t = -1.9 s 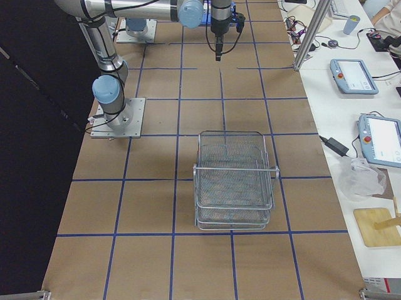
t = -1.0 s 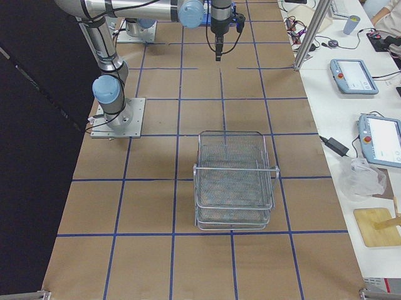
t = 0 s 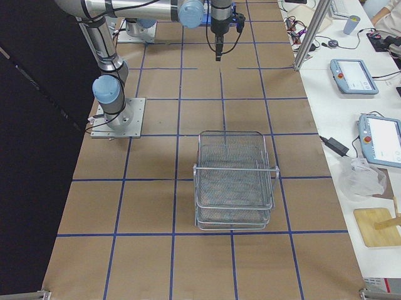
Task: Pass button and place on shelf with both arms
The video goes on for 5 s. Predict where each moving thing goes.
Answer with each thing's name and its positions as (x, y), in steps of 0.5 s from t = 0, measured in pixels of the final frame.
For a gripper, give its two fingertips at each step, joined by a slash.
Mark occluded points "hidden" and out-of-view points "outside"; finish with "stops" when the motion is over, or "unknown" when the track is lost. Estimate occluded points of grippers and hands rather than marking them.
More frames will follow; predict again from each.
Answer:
robot's left gripper: (217, 4)/(229, 2) (216, 9)/(228, 8) (215, 11)/(227, 11) (214, 13)/(225, 13) (213, 15)/(224, 14) (214, 15)/(223, 15) (216, 15)/(221, 14) (220, 11)/(225, 11) (223, 12)/(229, 12) (221, 19)/(227, 19) (220, 22)/(227, 22)

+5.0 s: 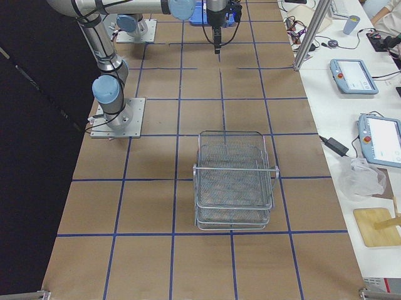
robot's right gripper: (216, 40)/(218, 53) (211, 39)/(220, 50) (199, 40)/(215, 46) (201, 38)/(219, 38) (215, 26)/(233, 24) (212, 25)/(230, 25) (217, 24)/(234, 23) (214, 28)/(231, 29) (218, 31)/(229, 31) stops

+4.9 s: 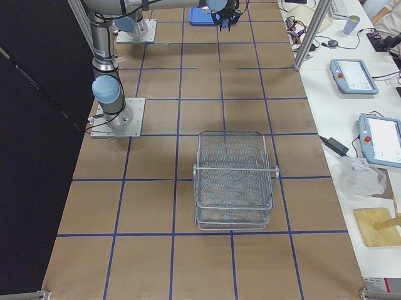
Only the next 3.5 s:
red-capped push button: (224, 24) (234, 35) (244, 74) (237, 115) (237, 130) (236, 144) (236, 159) (236, 159)
robot's left gripper: (216, 19)/(231, 19) (221, 14)/(236, 12) (218, 1)/(229, 5) outside outside outside stops
robot's right gripper: (220, 30)/(228, 30) (229, 41)/(236, 41) (239, 83)/(248, 84) (226, 138)/(235, 141) (226, 156)/(236, 160) (223, 151)/(241, 157) (220, 105)/(240, 114) (221, 60)/(236, 70)

